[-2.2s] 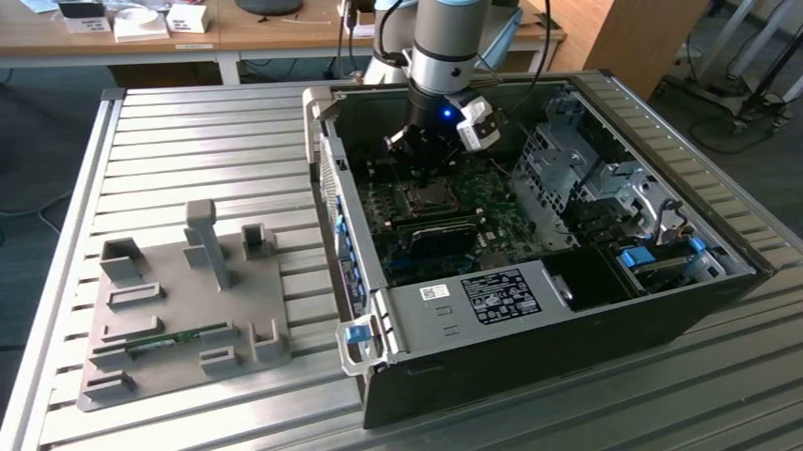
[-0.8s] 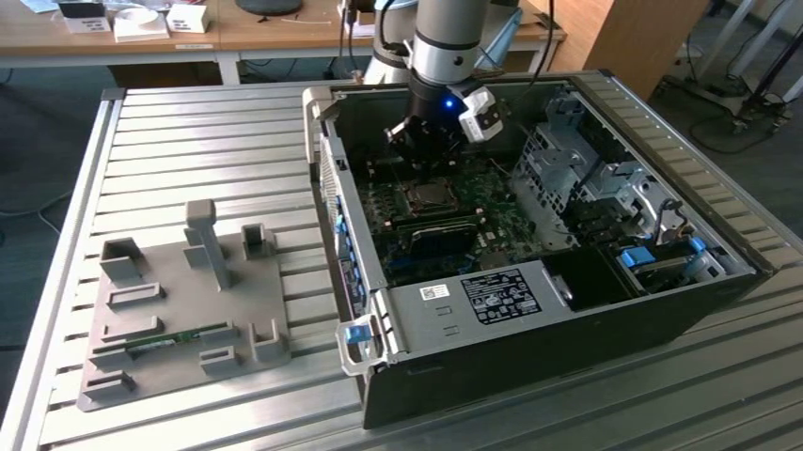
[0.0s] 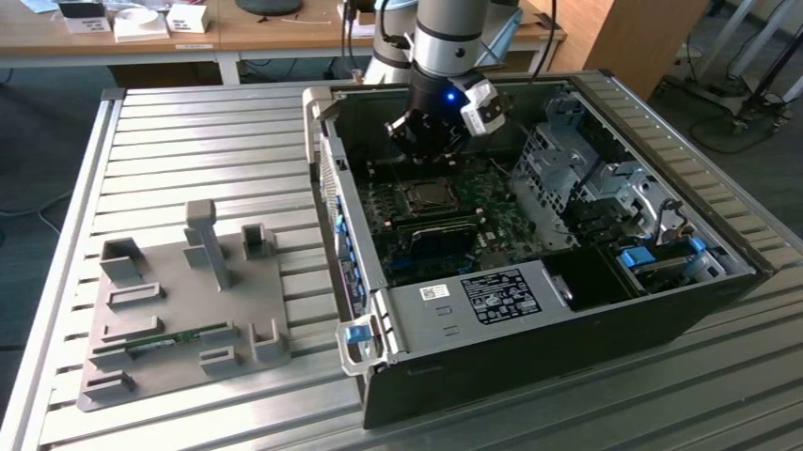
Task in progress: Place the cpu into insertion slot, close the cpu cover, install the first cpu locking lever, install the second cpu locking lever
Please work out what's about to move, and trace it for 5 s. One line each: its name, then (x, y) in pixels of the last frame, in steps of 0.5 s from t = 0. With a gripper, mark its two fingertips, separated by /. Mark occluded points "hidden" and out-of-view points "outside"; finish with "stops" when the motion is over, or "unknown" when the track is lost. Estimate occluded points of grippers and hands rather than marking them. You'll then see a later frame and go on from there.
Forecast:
gripper: (425, 172)/(425, 172) (426, 166)/(426, 166) (426, 166)/(426, 166) (426, 166)/(426, 166) (421, 167)/(421, 167) (414, 168)/(413, 168) (407, 169)/(407, 169) (405, 169)/(405, 169) (405, 169)/(405, 169) (403, 169)/(403, 169) (398, 170)/(397, 170)

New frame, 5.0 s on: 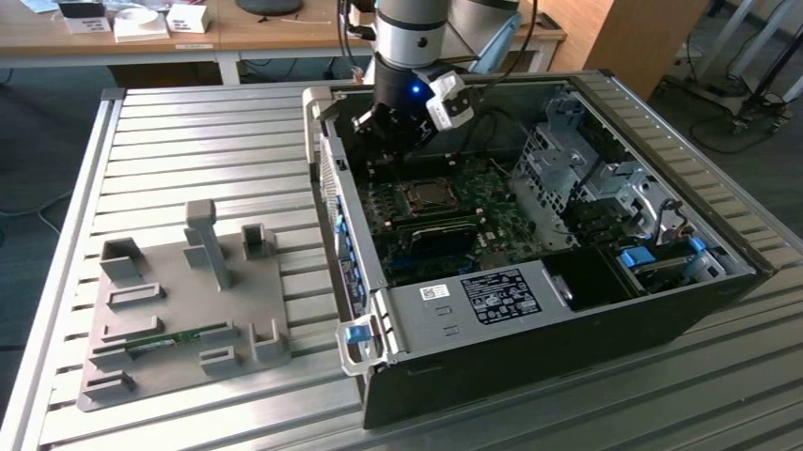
gripper: (398, 170)/(397, 170) (395, 169)/(395, 169) (391, 168)/(391, 168) (388, 167)/(388, 167) (386, 165)/(386, 165) (385, 162)/(385, 162) stops

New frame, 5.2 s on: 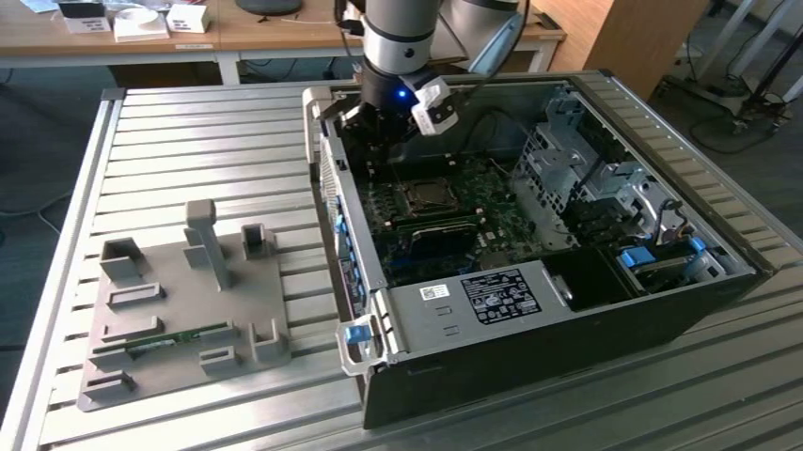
metal cpu locking lever: (391, 173) (394, 171) (397, 169) (401, 167) (412, 169) (419, 170) stops
gripper: (384, 158)/(384, 158) (388, 158)/(388, 158) (394, 157)/(393, 157) (401, 156)/(401, 156) (410, 155)/(410, 155) (411, 155)/(411, 155) (413, 155)/(413, 155) (416, 154)/(416, 154) stops

